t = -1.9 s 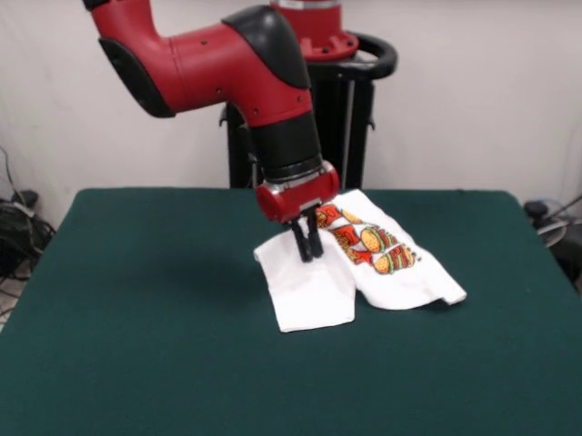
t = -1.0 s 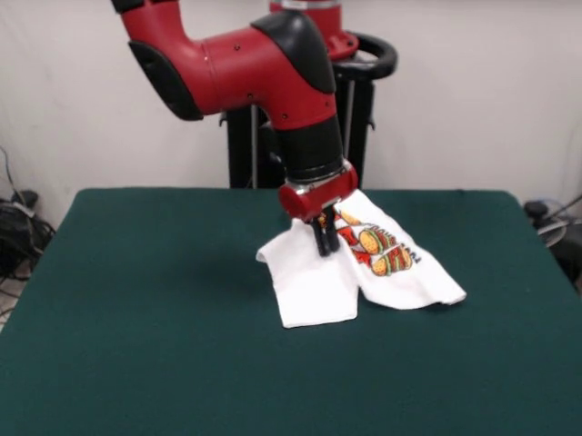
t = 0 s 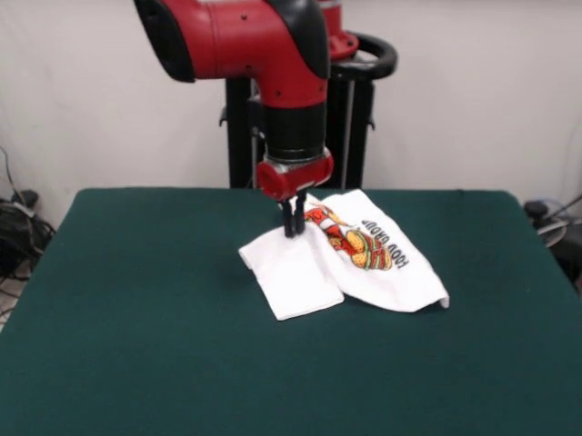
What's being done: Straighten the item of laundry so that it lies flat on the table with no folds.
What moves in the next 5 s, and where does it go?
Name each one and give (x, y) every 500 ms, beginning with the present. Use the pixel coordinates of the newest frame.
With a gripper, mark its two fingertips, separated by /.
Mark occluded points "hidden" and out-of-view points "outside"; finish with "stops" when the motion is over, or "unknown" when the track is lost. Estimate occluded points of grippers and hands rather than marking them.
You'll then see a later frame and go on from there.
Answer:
white T-shirt with burger print: (339, 257) (339, 257) (339, 257) (339, 257) (338, 257) (336, 256) (336, 255) (336, 255) (328, 257) (311, 263) (294, 268)
gripper: (299, 230)/(299, 230) (284, 235)/(284, 235) (288, 238)/(273, 243) (307, 237)/(287, 245) (294, 236)/(276, 243) (272, 241)/(254, 248) (256, 250)/(252, 252) (254, 251)/(254, 251) (249, 250)/(249, 250) (220, 245)/(220, 245) (206, 240)/(206, 240)

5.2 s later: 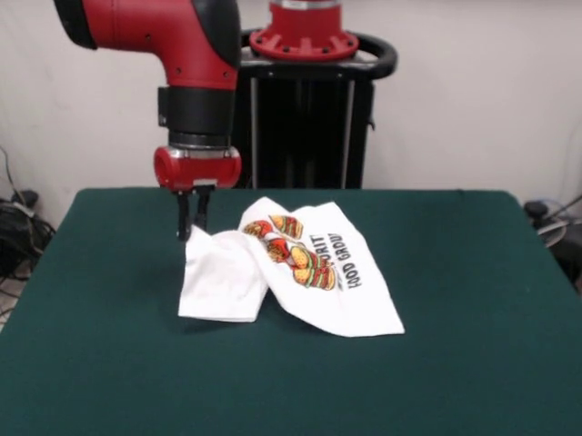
white T-shirt with burger print: (287, 270) (269, 274) (246, 272) (216, 265) (198, 248) (195, 233) (190, 224) (192, 231) stops
gripper: (200, 237)/(200, 237) (181, 233)/(181, 233) (169, 227)/(169, 227) (139, 191)/(139, 191) (136, 169)/(136, 169) (142, 148)/(142, 148) (143, 134)/(143, 134) (147, 136)/(129, 139) (152, 144)/(128, 149) (181, 171)/(155, 176) (207, 194)/(179, 201)

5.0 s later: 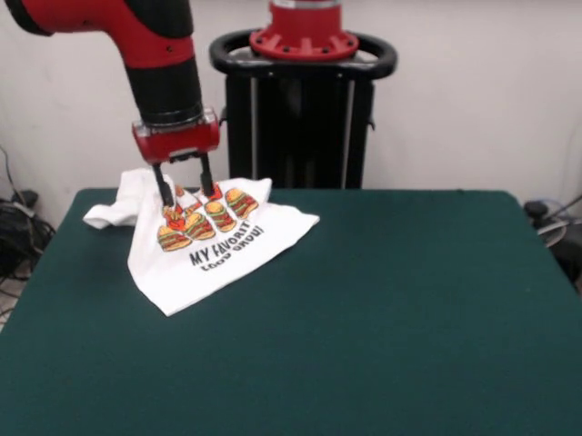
gripper: (211, 193)/(184, 201) (244, 193)/(218, 203) (271, 203)/(247, 215) (286, 209)/(264, 222) (303, 209)/(283, 223) (309, 207)/(291, 221) (305, 207)/(287, 220) stops

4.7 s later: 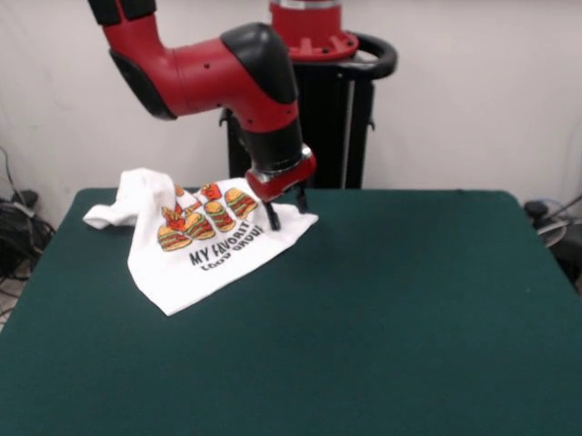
white T-shirt with burger print: (194, 235) (194, 235) (194, 235) (194, 235) (194, 235) (194, 235) (194, 235) (195, 234) (200, 233) (206, 232) (206, 233)
gripper: (303, 210)/(285, 222) (303, 211)/(285, 222) (303, 211)/(285, 222) (303, 211)/(285, 223) (303, 212)/(285, 222) (303, 213)/(285, 223) (290, 221)/(290, 221) (290, 221)/(290, 221) (298, 215)/(298, 215) (328, 203)/(328, 203) (350, 210)/(350, 210)

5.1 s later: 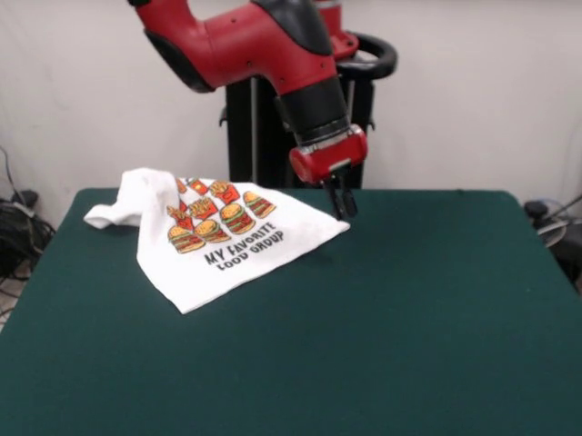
gripper: (353, 212)/(353, 212) (349, 210)/(349, 210) (340, 205)/(339, 205) (338, 199)/(320, 209) (332, 200)/(314, 209) (333, 210)/(313, 218) (339, 214)/(320, 221) (336, 219)/(318, 227) (335, 219)/(318, 227) (320, 223)/(320, 223) (315, 223)/(315, 223)

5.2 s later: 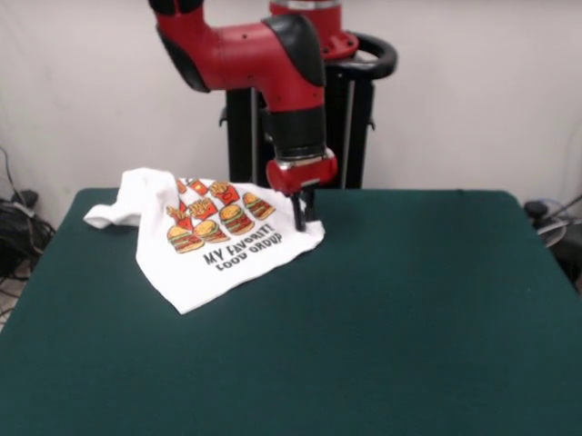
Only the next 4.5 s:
white T-shirt with burger print: (203, 233) (200, 233) (213, 235) (227, 236) (247, 241) (263, 246) (263, 246) (263, 246) (264, 247) (275, 250)
gripper: (313, 224)/(313, 224) (302, 230)/(302, 230) (322, 226)/(322, 226) (350, 216)/(350, 216) (368, 212)/(368, 212) (383, 208)/(383, 208) (379, 207)/(379, 207) (378, 206)/(378, 206) (376, 209)/(376, 209) (401, 221)/(401, 221)

